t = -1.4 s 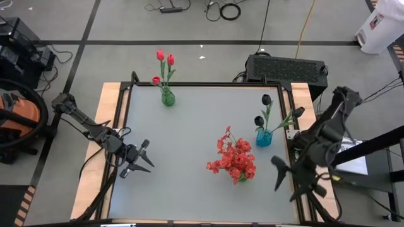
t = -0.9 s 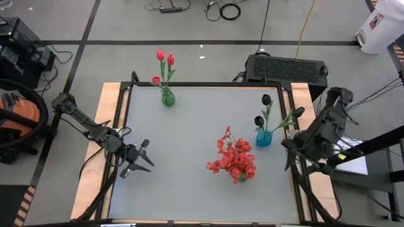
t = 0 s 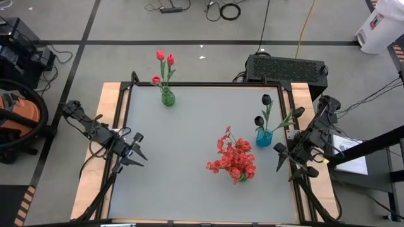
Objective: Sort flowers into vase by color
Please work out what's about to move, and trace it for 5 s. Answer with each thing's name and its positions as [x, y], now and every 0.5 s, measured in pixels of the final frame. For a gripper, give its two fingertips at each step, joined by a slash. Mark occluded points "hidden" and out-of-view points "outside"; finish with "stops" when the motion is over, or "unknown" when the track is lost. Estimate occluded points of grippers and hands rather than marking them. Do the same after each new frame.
robot's right gripper: [289, 181]/[278, 172] [281, 176]/[271, 166] [274, 170]/[267, 159] stops

